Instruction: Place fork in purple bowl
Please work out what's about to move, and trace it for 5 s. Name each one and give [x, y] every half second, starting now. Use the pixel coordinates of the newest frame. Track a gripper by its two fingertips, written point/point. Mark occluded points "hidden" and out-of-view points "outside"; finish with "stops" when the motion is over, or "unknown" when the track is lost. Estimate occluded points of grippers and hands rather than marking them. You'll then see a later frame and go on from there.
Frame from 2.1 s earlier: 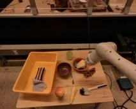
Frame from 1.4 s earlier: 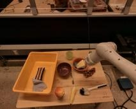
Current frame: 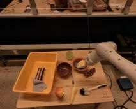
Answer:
robot's right gripper: [87, 65]/[77, 67] [88, 65]/[77, 68] [87, 66]/[76, 72] [86, 67]/[75, 72] [83, 68]/[73, 74] [81, 70]/[71, 76] [79, 72]/[70, 78] [79, 74]/[69, 80] [78, 76]/[69, 81] [77, 75]/[67, 81] [76, 74]/[67, 80]

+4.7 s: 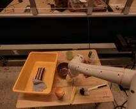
metal fork: [72, 77] [72, 77] [72, 77] [72, 77] [72, 77] [72, 77] [72, 77] [72, 77] [72, 77] [74, 75] [76, 71]
robot's right gripper: [76, 74]/[67, 81] [76, 73]/[67, 80] [74, 75]/[70, 78] [74, 75]/[70, 78] [77, 73]/[68, 80] [78, 73]/[67, 80] [75, 75]/[69, 79] [73, 76]/[72, 77] [72, 77]/[71, 77] [74, 75]/[73, 76] [78, 71]/[77, 71]

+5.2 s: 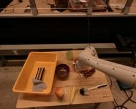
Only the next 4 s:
metal fork: [77, 70] [72, 70] [70, 71] [69, 70] [69, 70] [68, 70] [66, 71] stops
robot's right gripper: [78, 70]/[77, 70] [75, 71]/[74, 72] [74, 72]/[73, 73] [73, 72]/[72, 73] [72, 72]/[72, 73] [72, 71]/[72, 72] [70, 73]/[70, 74] [70, 73]/[68, 76] [73, 69]/[66, 77]

